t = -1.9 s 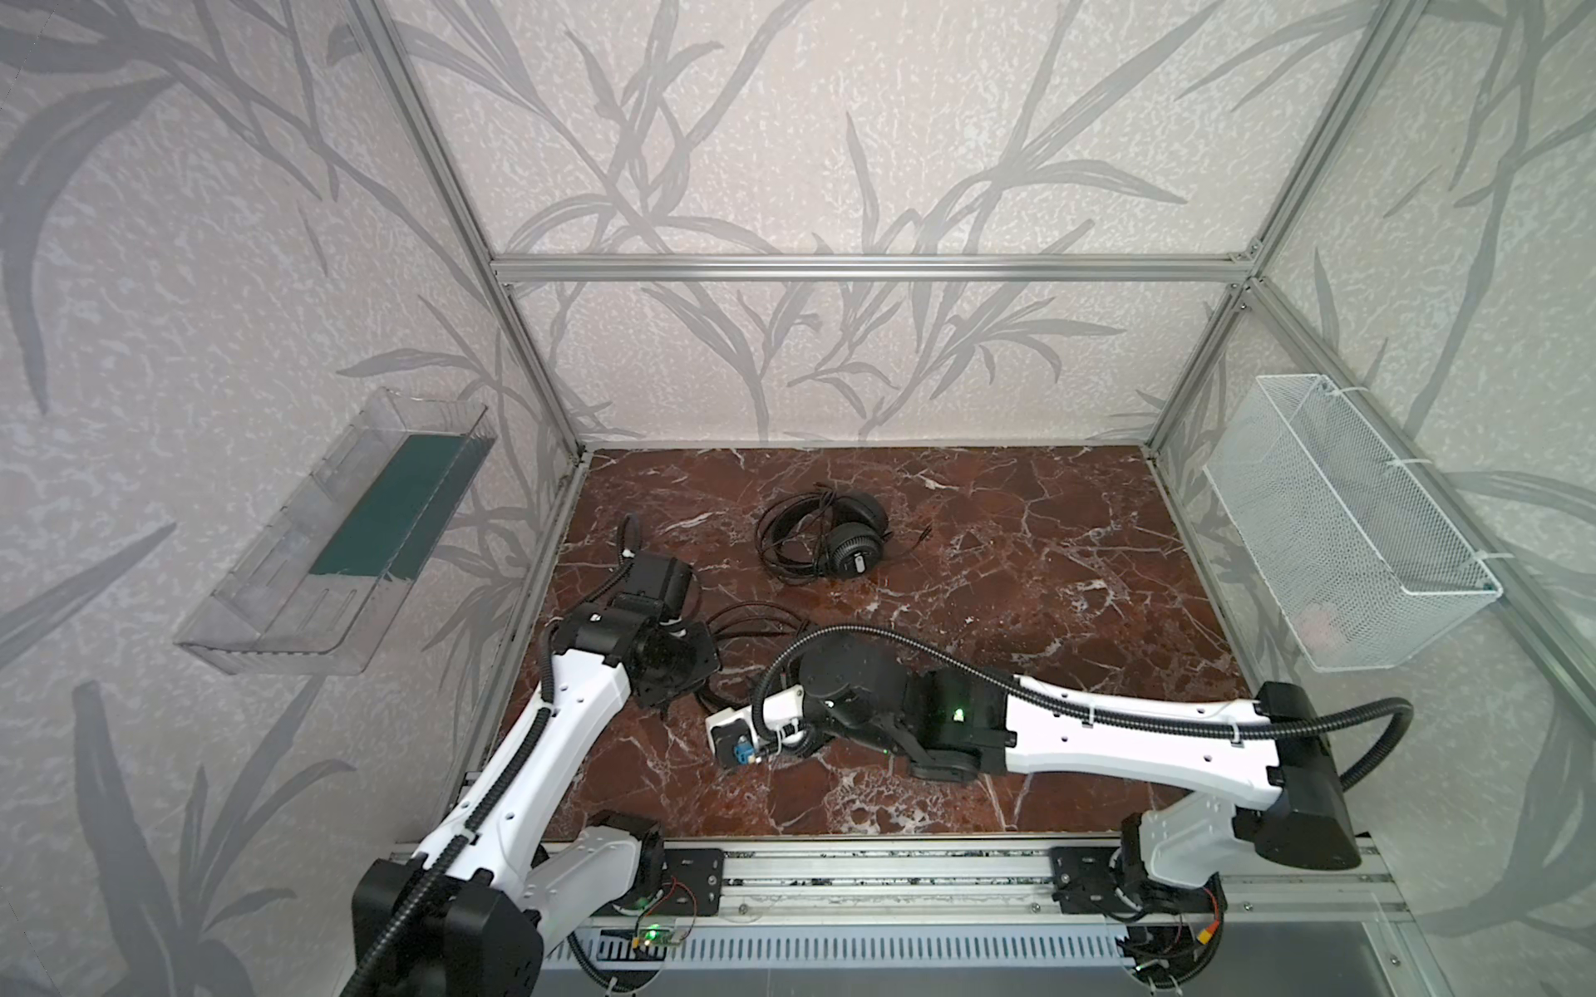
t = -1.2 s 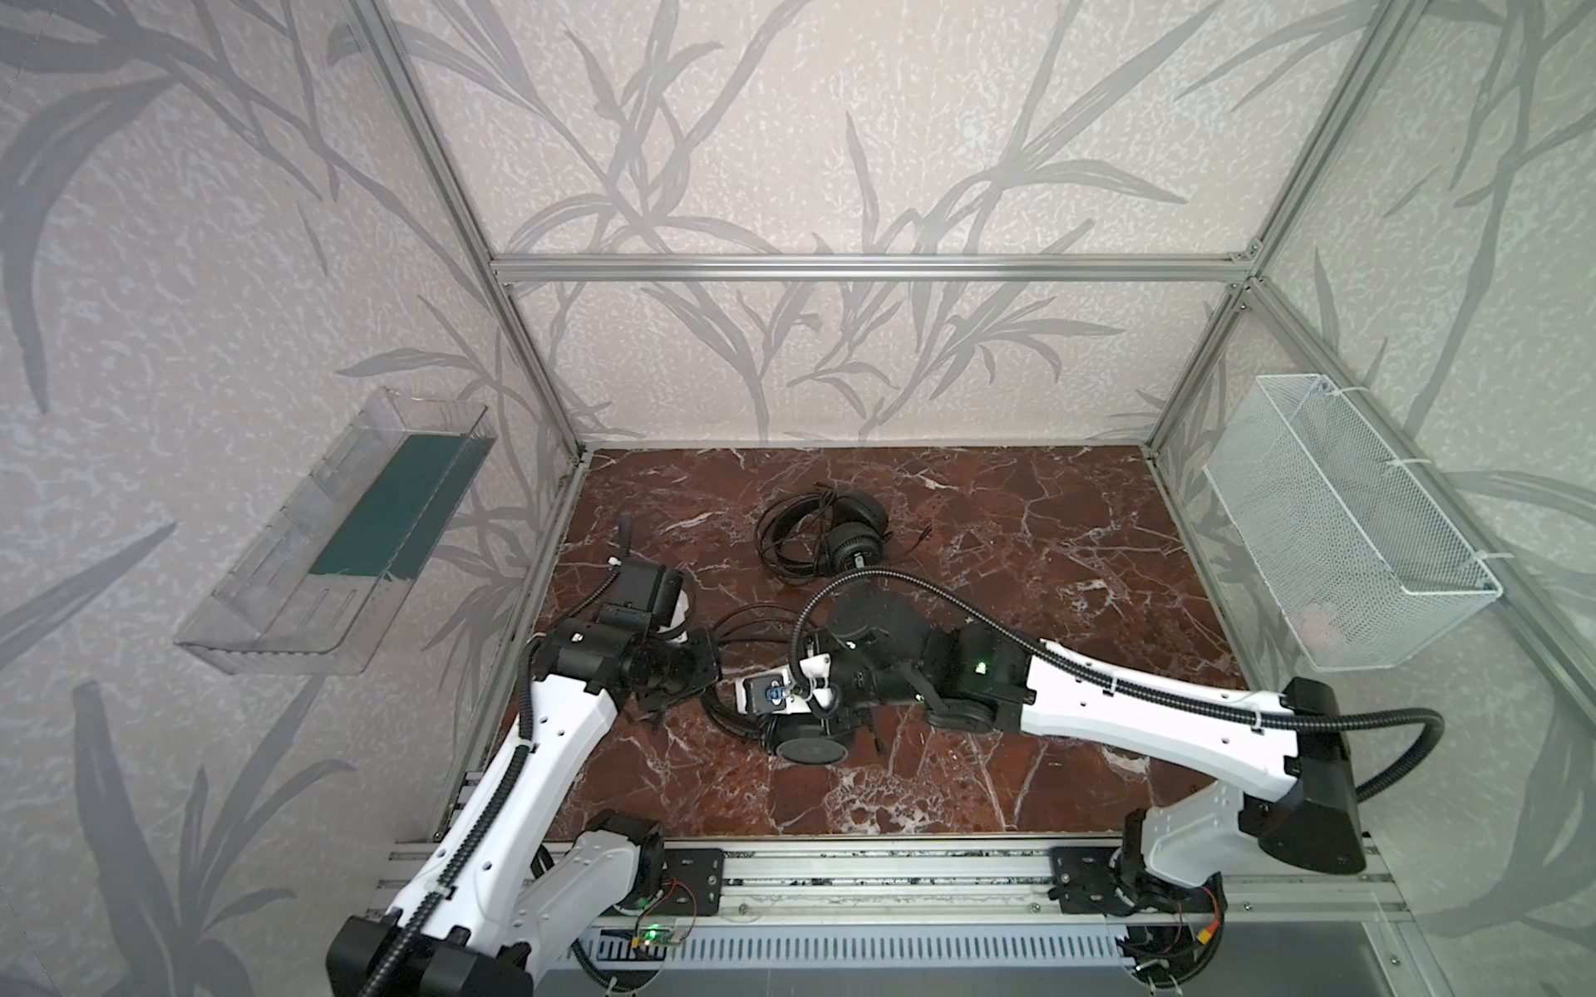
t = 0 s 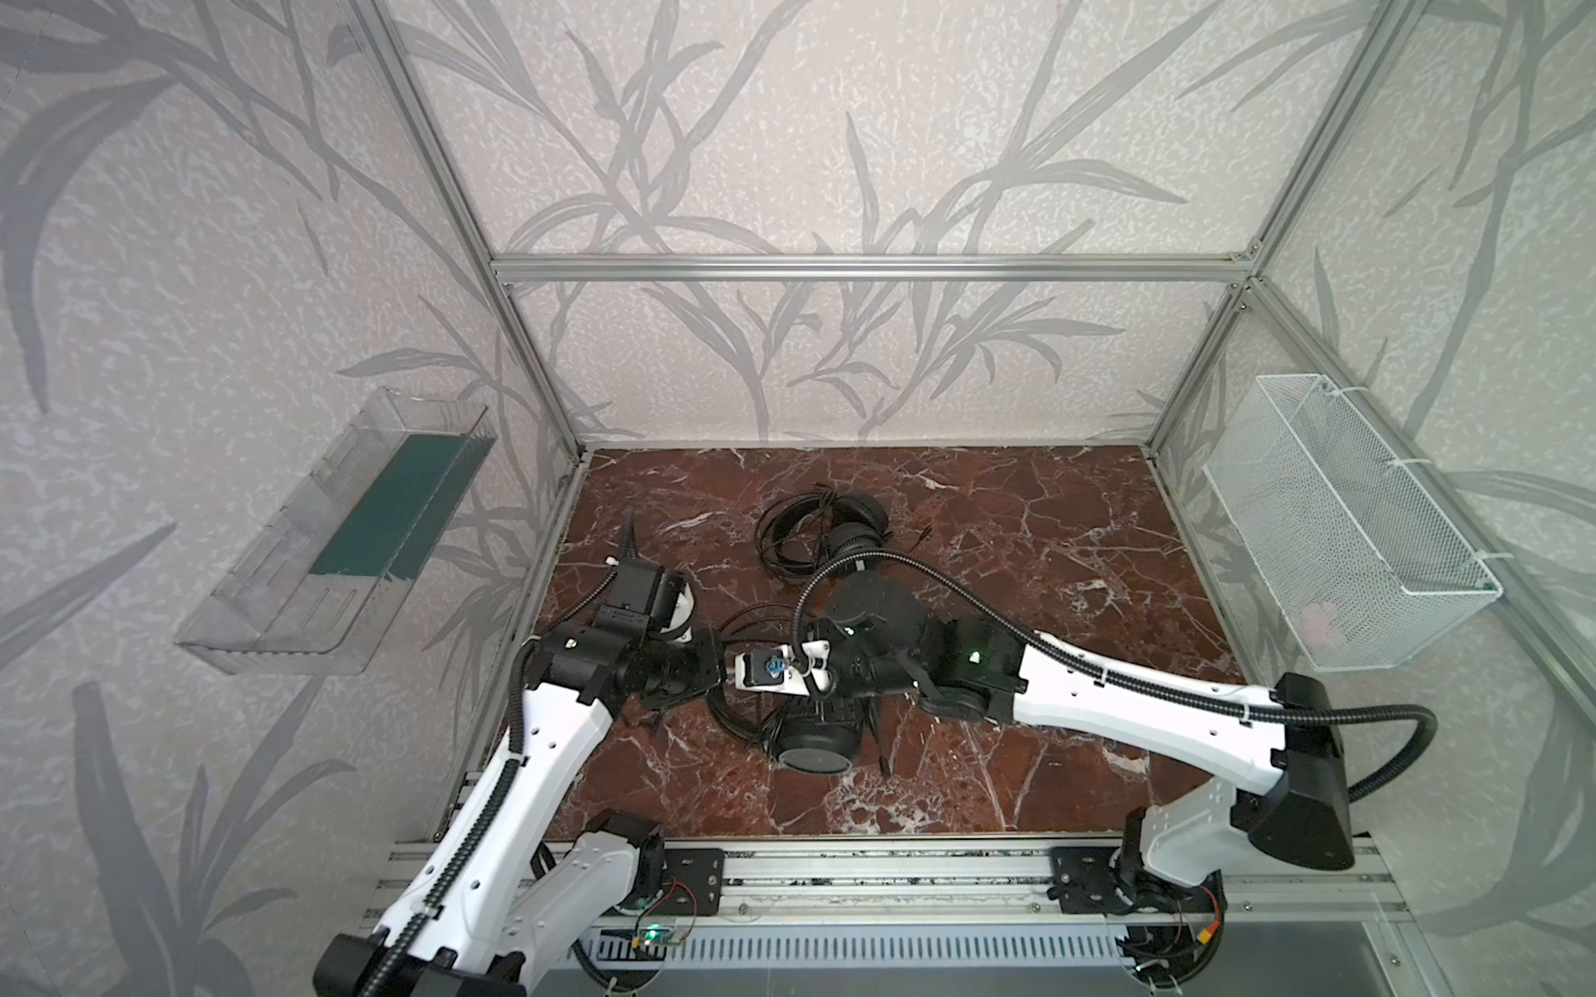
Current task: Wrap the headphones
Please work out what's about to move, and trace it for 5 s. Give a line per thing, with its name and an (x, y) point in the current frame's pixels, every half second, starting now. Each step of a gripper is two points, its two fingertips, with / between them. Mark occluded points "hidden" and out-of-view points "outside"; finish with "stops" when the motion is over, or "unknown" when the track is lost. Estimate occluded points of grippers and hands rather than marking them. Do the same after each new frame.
black headphones with cable: (793, 690) (793, 693) (793, 693) (793, 690) (793, 690) (794, 692) (795, 693) (795, 695) (800, 691) (805, 686) (827, 648)
left gripper: (713, 683)/(721, 668) (713, 683)/(721, 668) (713, 683)/(721, 668) (713, 683)/(721, 668) (713, 683)/(721, 668) (716, 683)/(723, 668) (718, 683)/(726, 668) (716, 683)/(723, 668) (719, 675)/(728, 661) (722, 667)/(732, 654) (749, 636)/(759, 623)
right gripper: (815, 675)/(815, 665) (815, 675)/(815, 665) (821, 675)/(821, 665) (833, 683)/(833, 673) (843, 683)/(843, 673) (847, 672)/(844, 662) (850, 661)/(845, 651) (860, 658)/(853, 638) (922, 663)/(906, 627) (983, 667)/(959, 615) (1019, 678)/(998, 619)

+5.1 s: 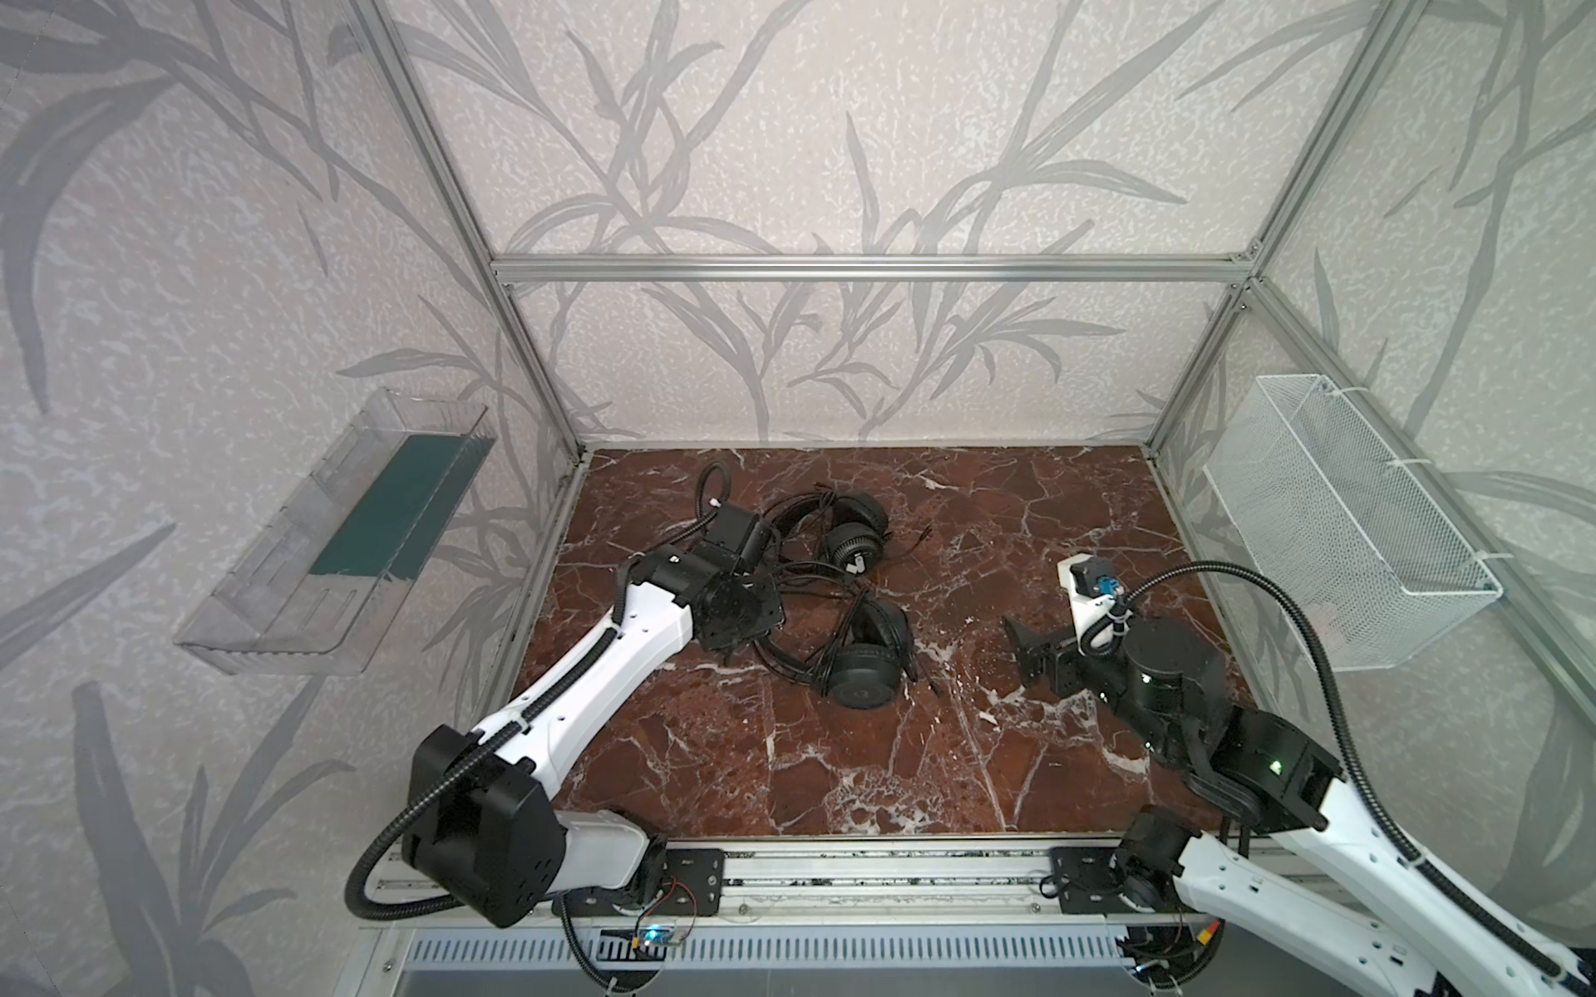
left gripper: (756, 628)/(766, 616) (751, 616)/(761, 603) (753, 643)/(765, 630) (757, 650)/(770, 638) (756, 643)/(771, 628) (755, 636)/(776, 618) (750, 644)/(790, 615) (750, 631)/(797, 594) (740, 594)/(774, 564) (686, 577)/(711, 557) (651, 611)/(676, 601)
right gripper: (1025, 680)/(1005, 621) (1022, 680)/(1000, 621) (1018, 685)/(996, 625) (1017, 685)/(993, 626) (1017, 685)/(993, 626) (1017, 685)/(990, 626) (1014, 686)/(987, 626) (1009, 688)/(984, 628) (1012, 674)/(991, 615) (1033, 629)/(1026, 574) (1042, 603)/(1047, 556)

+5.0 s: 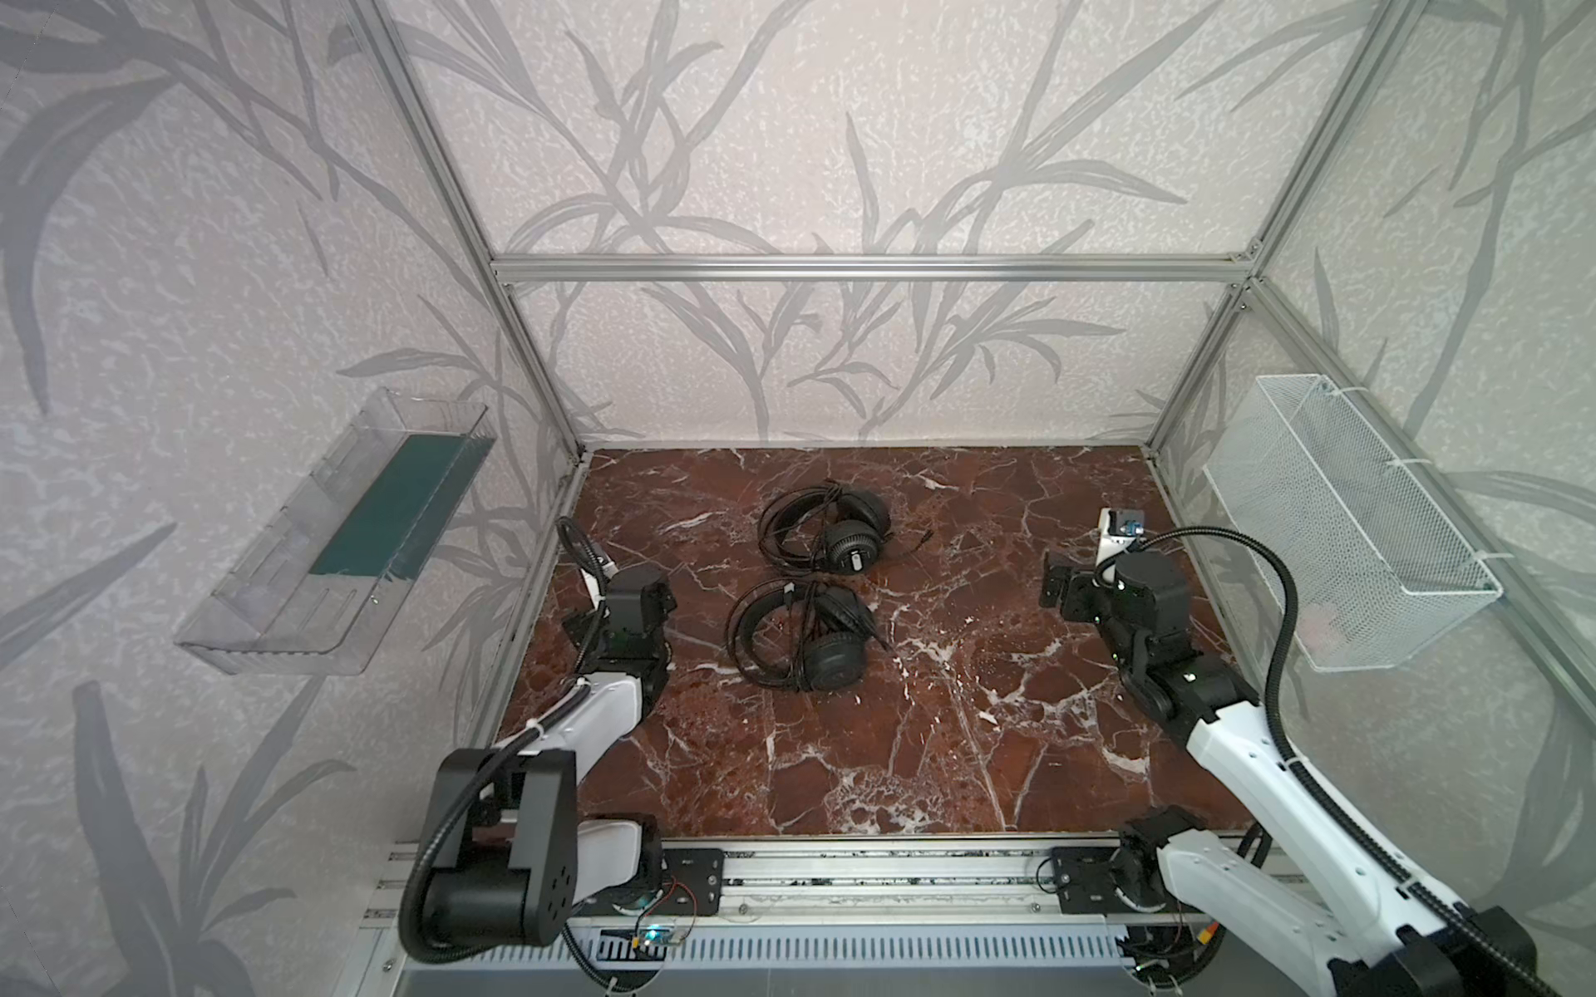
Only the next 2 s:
left gripper: (651, 611)/(676, 601) (668, 593)/(696, 586) stops
right gripper: (1042, 603)/(1047, 556) (1042, 601)/(1047, 553) (1029, 608)/(1034, 572) (1025, 621)/(1030, 588) (1022, 621)/(1028, 591)

